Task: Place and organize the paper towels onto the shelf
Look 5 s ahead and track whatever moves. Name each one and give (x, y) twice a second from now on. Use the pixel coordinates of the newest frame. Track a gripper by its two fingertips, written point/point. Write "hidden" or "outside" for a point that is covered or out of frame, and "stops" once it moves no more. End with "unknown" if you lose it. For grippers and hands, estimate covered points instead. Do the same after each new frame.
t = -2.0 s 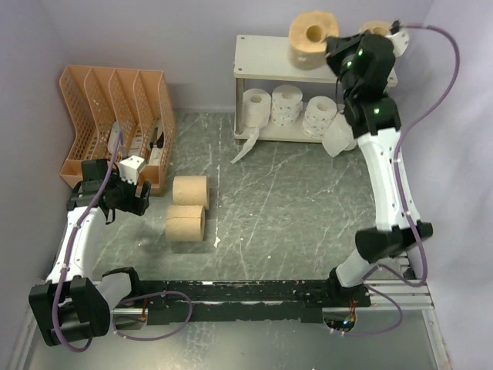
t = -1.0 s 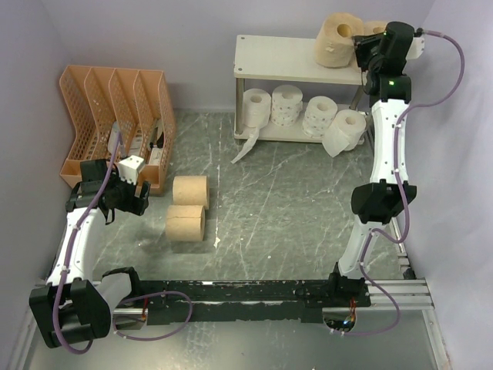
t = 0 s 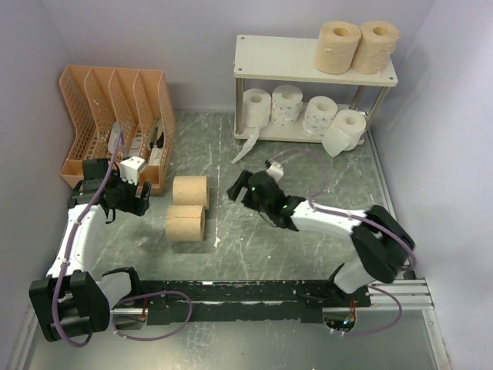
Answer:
brown paper towel roll: (186, 223) (186, 223) (186, 223) (184, 224) (193, 167) (231, 104) (284, 67) (319, 41) (313, 44) (306, 46) (301, 47)
robot's right gripper: (228, 190)/(248, 198) (195, 202)/(216, 205) (190, 213)/(208, 215) (189, 215)/(190, 215) (192, 156)/(194, 155) (227, 113)/(228, 112) (289, 27)/(291, 26) (298, 38)/(300, 38) (291, 44)/(293, 43) (285, 38)/(296, 34) (278, 33)/(292, 29)

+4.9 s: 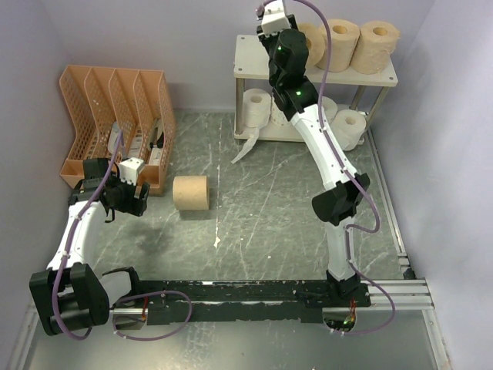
brown paper towel roll: (304, 46) (293, 49) stops
brown paper towel roll: (191, 193) (191, 193) (191, 193) (191, 193) (191, 193) (190, 192) (190, 190) (197, 191) (226, 194) (223, 118) (221, 42)
robot's left gripper: (123, 199)/(146, 207) (123, 201)/(146, 208) (121, 202)/(144, 209) (121, 202)/(144, 209) (70, 213)/(97, 206) (72, 213)/(98, 206) (75, 212)/(100, 206) stops
robot's right gripper: (279, 32)/(292, 28) (268, 23)/(301, 14) (192, 87)/(228, 63) (199, 183)/(225, 174) (153, 192)/(178, 176) (162, 193)/(184, 180) (170, 184)/(184, 177) (187, 180)/(188, 180) (221, 177)/(223, 177) (224, 149)/(225, 149) (239, 39)/(239, 40)

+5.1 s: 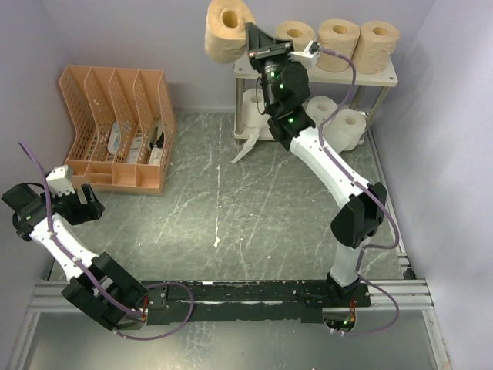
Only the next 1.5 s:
brown paper towel roll: (293, 49) (296, 48) (300, 46) (303, 45)
brown paper towel roll: (229, 30) (241, 33) (253, 36) (263, 39)
robot's right gripper: (249, 26)/(250, 28) (260, 23)/(261, 25) (279, 22)/(283, 29) (267, 16)/(280, 36)

